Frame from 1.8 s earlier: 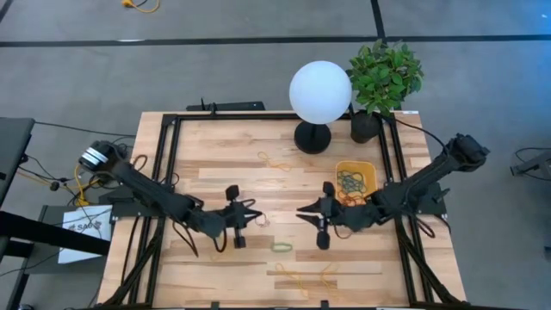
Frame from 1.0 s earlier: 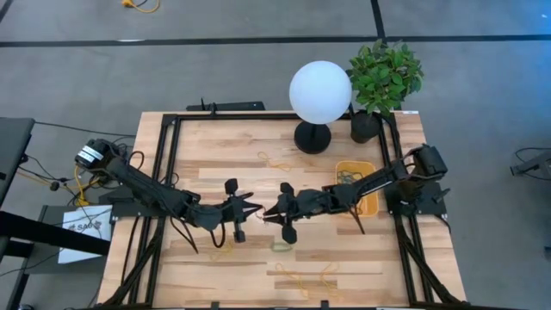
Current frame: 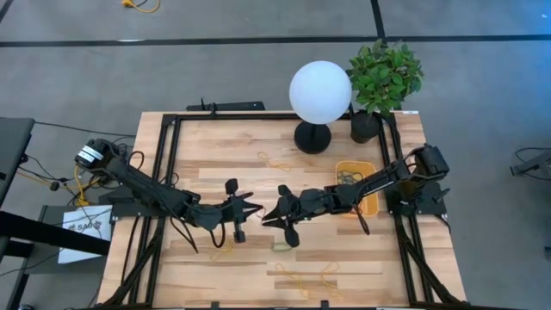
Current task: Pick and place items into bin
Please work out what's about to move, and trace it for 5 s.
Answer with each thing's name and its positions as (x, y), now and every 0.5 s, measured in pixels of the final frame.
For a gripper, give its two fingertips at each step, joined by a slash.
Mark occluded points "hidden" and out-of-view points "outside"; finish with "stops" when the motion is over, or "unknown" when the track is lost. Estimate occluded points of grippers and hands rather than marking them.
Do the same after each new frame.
red rubber band: (262, 214) (264, 217) (267, 219) (294, 214) (338, 204) (347, 201) stops
robot's left gripper: (263, 207)/(263, 207) (263, 207)/(263, 207) (263, 218)/(263, 220) (260, 215)/(261, 218) (259, 215)/(260, 217) (259, 215)/(260, 217) (259, 215)/(260, 217) (261, 213)/(261, 215) (261, 215)/(261, 217) (254, 222)/(255, 224) (223, 219)/(224, 221)
robot's right gripper: (263, 224)/(263, 220) (263, 223)/(262, 222) (264, 218)/(264, 218) (287, 198)/(287, 198) (349, 178)/(349, 178) (357, 190)/(357, 190) (360, 198)/(364, 194) (355, 155)/(360, 149) (316, 226)/(316, 217) (316, 250)/(314, 241) (305, 251)/(304, 242)

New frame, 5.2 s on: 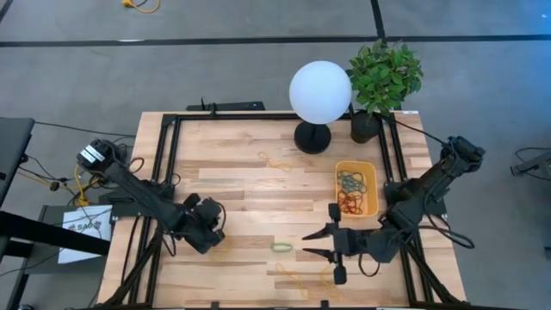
robot's left gripper: (218, 216)/(219, 217) (215, 210)/(216, 211) (218, 212)/(219, 213) (222, 215)/(223, 217) (230, 222)/(232, 224) (233, 219)/(234, 221) (237, 219)/(237, 219) (233, 218)/(235, 220) (233, 213)/(236, 217) (232, 211)/(236, 216) (250, 208)/(250, 208)

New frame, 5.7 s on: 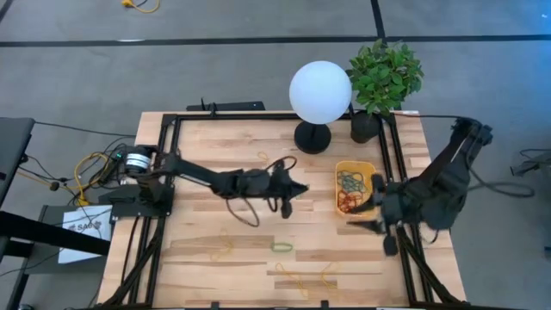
robot's left gripper: (308, 189)/(308, 189) (348, 199)/(348, 199) (355, 192)/(355, 193) (354, 209)/(354, 214) (348, 193)/(349, 198) (300, 171)/(300, 178) (245, 182)/(246, 189) (228, 210)/(230, 216) stops
robot's right gripper: (345, 223)/(344, 214) (341, 209)/(341, 202) (353, 197)/(352, 190) (352, 195)/(352, 189) (352, 196)/(352, 189) (347, 200)/(347, 194) (323, 204)/(323, 199) (293, 205)/(293, 200) (273, 236)/(273, 231) (285, 249)/(285, 242) (282, 249)/(282, 243)

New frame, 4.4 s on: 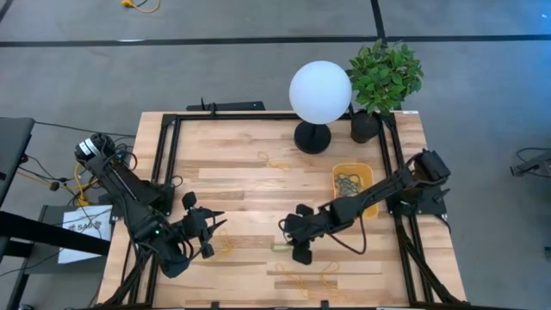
green rubber band: (282, 247) (282, 247) (282, 247) hidden hidden hidden hidden (356, 206) stops
robot's right gripper: (288, 244)/(289, 238) (282, 249)/(283, 243) (281, 248)/(282, 243) (286, 232)/(286, 232) (353, 188)/(353, 188) (355, 203)/(357, 201) (344, 202)/(348, 196) (295, 180)/(298, 173) (275, 165)/(277, 160) (267, 167)/(269, 162) (268, 169)/(271, 164)

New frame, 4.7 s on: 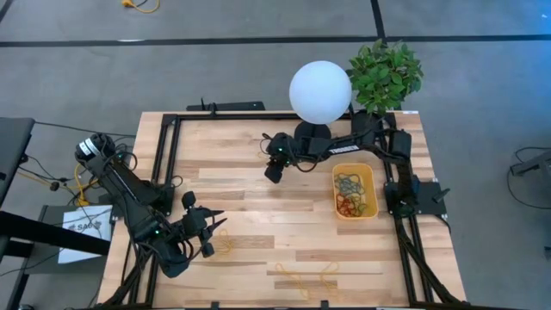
yellow rubber band: (274, 162) (274, 162) (274, 162) hidden hidden hidden hidden (350, 187) stops
robot's left gripper: (224, 211)/(226, 217) (224, 212)/(226, 218) (224, 212)/(226, 218) (224, 213)/(226, 219) (224, 214)/(226, 220) (224, 214)/(226, 220) (224, 214)/(226, 220) (224, 214)/(226, 220) (224, 217)/(226, 223) (227, 244)/(229, 249) (229, 246)/(231, 252)
robot's right gripper: (268, 164)/(270, 159) (269, 167)/(272, 162) (271, 169)/(272, 169) (299, 176)/(299, 176) (353, 180)/(353, 180) (356, 185)/(356, 185) (345, 194)/(349, 190) (305, 235)/(305, 229) (260, 247)/(259, 241) (257, 243)/(257, 237) (257, 243)/(257, 237)

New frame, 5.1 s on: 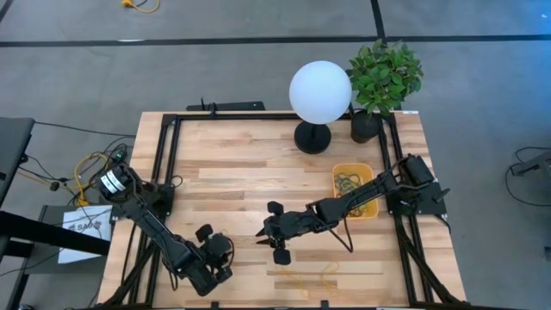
yellow rubber band: hidden hidden hidden hidden hidden (254, 243) (256, 244) (257, 243) (300, 219) (343, 196) (349, 193)
robot's left gripper: (229, 246)/(232, 251) (230, 246)/(232, 250) (233, 243)/(233, 243) (241, 245)/(241, 245) (248, 241)/(248, 241) (256, 235)/(256, 235) (259, 239)/(259, 239) (256, 241)/(257, 245) (247, 235)/(249, 240) stops
robot's right gripper: (257, 243)/(257, 237) (258, 243)/(257, 237) (258, 243)/(257, 237) (252, 246)/(251, 238) (251, 243)/(249, 230) (252, 242)/(251, 230) (256, 238)/(256, 237) (256, 239)/(256, 239) (276, 221)/(276, 221) (352, 177)/(352, 177) (356, 185)/(359, 181)

